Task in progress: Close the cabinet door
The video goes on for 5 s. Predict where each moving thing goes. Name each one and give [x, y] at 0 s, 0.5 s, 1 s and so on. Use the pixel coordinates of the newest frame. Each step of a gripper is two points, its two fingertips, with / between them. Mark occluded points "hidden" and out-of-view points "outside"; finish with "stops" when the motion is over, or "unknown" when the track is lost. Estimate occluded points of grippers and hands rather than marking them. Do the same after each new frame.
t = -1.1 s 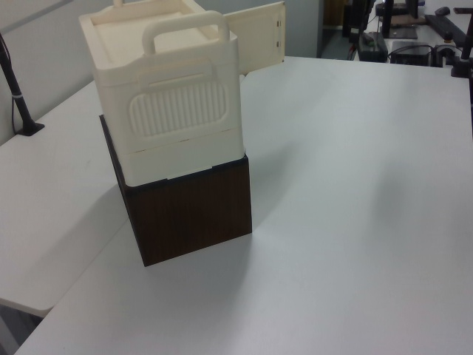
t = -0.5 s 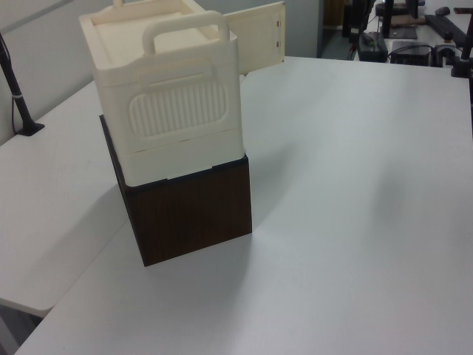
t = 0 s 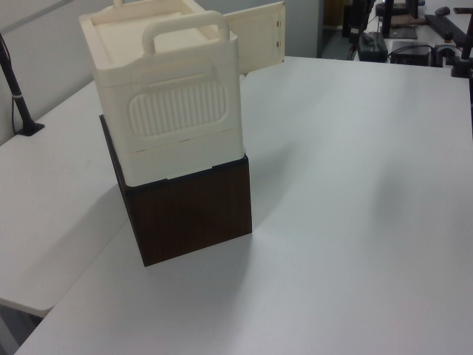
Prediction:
cream plastic cabinet door: [241, 43] [241, 43] [241, 43] [241, 43] [241, 43] [241, 43] [241, 43] [244, 46] [248, 51] [246, 61] [235, 68]
black robot gripper: [352, 41]/[356, 41] [351, 41]/[354, 41] [339, 41]/[343, 41] outside outside outside outside [266, 11]/[270, 11] [265, 19]/[268, 20] [257, 34]/[261, 35] [243, 47]/[247, 48]

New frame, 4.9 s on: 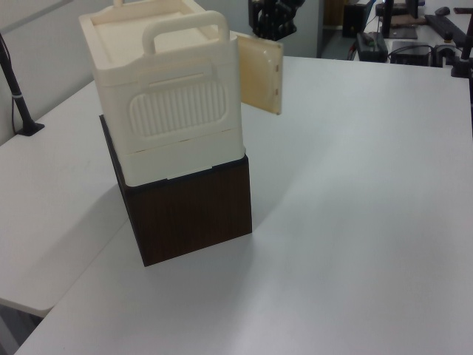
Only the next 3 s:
cream plastic cabinet door: [237, 67] [220, 70] hidden hidden hidden hidden hidden
black robot gripper: [246, 47]/[250, 47] [225, 51]/[229, 52] [226, 51]/[229, 52] [262, 48]/[266, 50] [322, 47]/[326, 47] [346, 40]/[350, 41] [352, 38]/[356, 38]

